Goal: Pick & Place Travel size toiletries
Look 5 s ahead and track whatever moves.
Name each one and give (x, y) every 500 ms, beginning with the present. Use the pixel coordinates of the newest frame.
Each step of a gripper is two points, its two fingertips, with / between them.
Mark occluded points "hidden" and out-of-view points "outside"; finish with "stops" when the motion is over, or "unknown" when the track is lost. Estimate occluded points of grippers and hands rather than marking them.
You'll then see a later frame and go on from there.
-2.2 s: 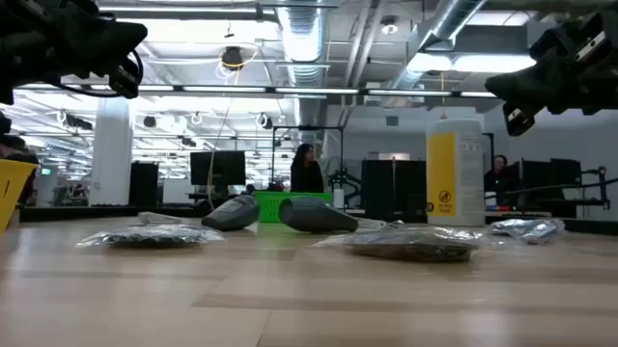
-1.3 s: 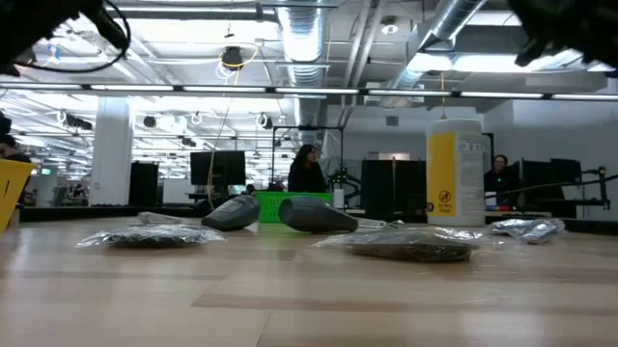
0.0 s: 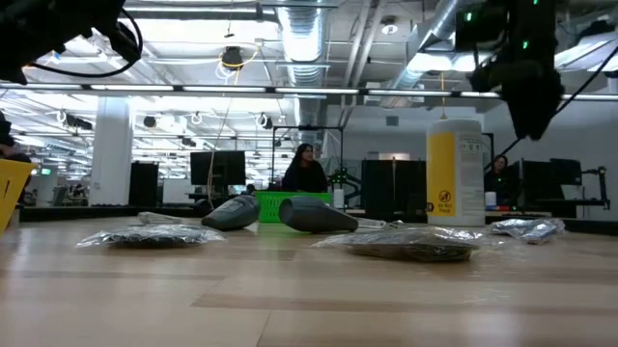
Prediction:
small plastic-wrapped packet: (515, 227) (515, 227) (515, 227) (519, 225) (513, 213) (497, 197) (468, 131) hidden hidden hidden hidden
robot's right gripper: (521, 145)/(535, 146) (512, 203)/(528, 201) (491, 218)/(509, 222) (493, 231)/(507, 233) (498, 232)/(501, 232) (478, 214)/(478, 214) (441, 140)/(441, 140) (482, 3)/(482, 3) outside outside outside

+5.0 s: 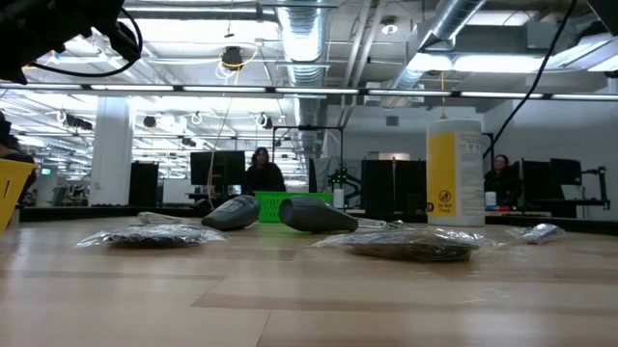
plastic-wrapped round black brush: (408, 245) (408, 245) (408, 245) (408, 245) (408, 245) (408, 245) (408, 244) (412, 243) (418, 238) (423, 231) (440, 217)
robot's right gripper: outside outside outside (439, 91)/(448, 114) (377, 172)/(396, 181) (377, 200)/(405, 202) (386, 243)/(415, 238) (382, 242)/(400, 241) (392, 241)/(392, 240) (392, 212)/(392, 212) (420, 162)/(420, 162)

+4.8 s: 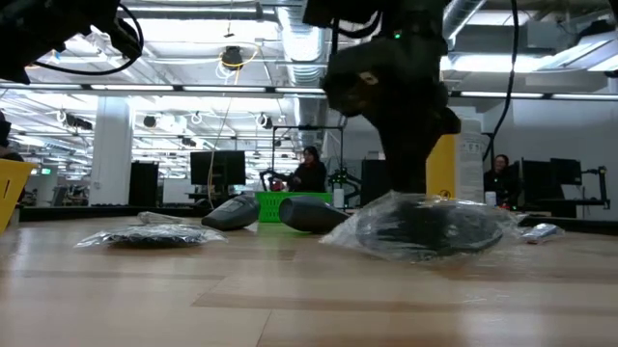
plastic-wrapped round black brush: (427, 227) (459, 200) (464, 210) (463, 230) (461, 240) (459, 237) (472, 202) (507, 123) (541, 43) hidden hidden
robot's right gripper: (404, 191)/(404, 191) (438, 120)/(438, 120) (476, 85)/(476, 85) (544, 160)/(527, 170) (550, 245)/(525, 238) (537, 265)/(522, 257) (522, 262)/(522, 262) (500, 169)/(500, 169) outside outside outside

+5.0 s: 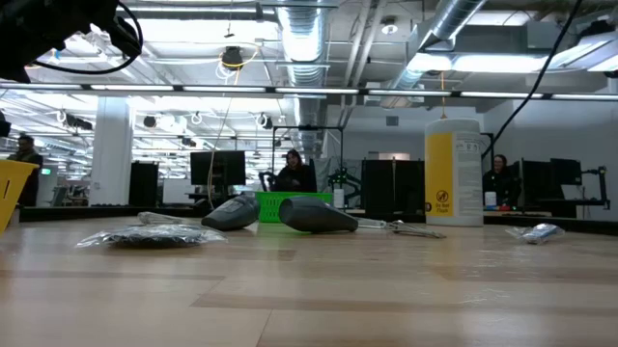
plastic-wrapped round black brush: (153, 236) (153, 236) (153, 236) (153, 236) (153, 236) (153, 236) (153, 236) (153, 236) (153, 236) (147, 233) (118, 217)
robot's right gripper: outside outside outside outside outside outside outside/(317, 36) (247, 36)/(260, 63) (178, 90)/(199, 110) (188, 174)/(204, 178) (191, 213)/(206, 208)

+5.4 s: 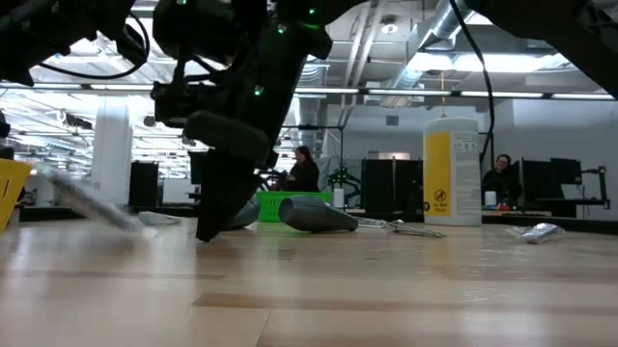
plastic-wrapped round black brush: (95, 204) (102, 214) (109, 223) (116, 232) (116, 232) (105, 231) (79, 229) (53, 226) (48, 226) stops
robot's left gripper: outside outside outside outside outside outside outside outside (174, 86)/(174, 86) (105, 162)/(108, 159) (61, 212)/(75, 215)
robot's right gripper: (208, 242)/(219, 234) (222, 240)/(222, 240) (192, 185)/(192, 185) (123, 150)/(142, 157) (148, 204)/(174, 206) (151, 247)/(179, 242) (146, 150)/(169, 161) outside outside outside outside

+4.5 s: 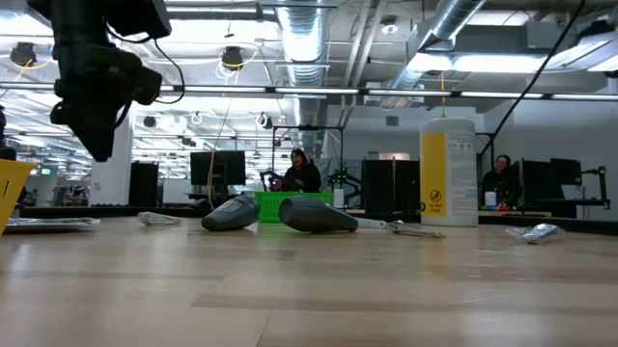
plastic-wrapped round black brush: (48, 226) (48, 226) (49, 223) (50, 221) (52, 222) (84, 207) (168, 144) (254, 56) (307, 3) stops
robot's left gripper: (105, 162)/(108, 159) (61, 212)/(75, 215) (73, 224)/(85, 225) (76, 225)/(84, 225) (78, 223)/(82, 223) (90, 216)/(90, 216) (199, 146)/(199, 146) (299, 26)/(299, 26) (306, 2)/(306, 2) outside outside

